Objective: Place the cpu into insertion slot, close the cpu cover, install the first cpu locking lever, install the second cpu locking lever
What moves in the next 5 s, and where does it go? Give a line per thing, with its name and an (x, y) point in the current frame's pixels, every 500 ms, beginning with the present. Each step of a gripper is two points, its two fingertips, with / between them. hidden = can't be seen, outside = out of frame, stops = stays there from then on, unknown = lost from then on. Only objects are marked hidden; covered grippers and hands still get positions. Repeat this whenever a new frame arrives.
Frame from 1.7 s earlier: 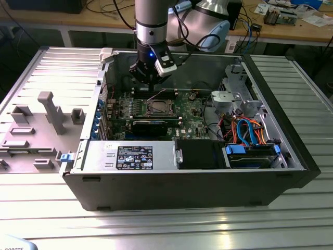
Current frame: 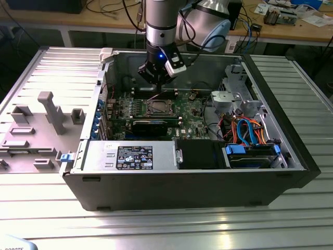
gripper: (159, 92)/(158, 92) (160, 92)/(160, 92) (161, 93)/(161, 93) (162, 94)/(162, 94) (163, 95)/(163, 95) (163, 95)/(163, 95) stops

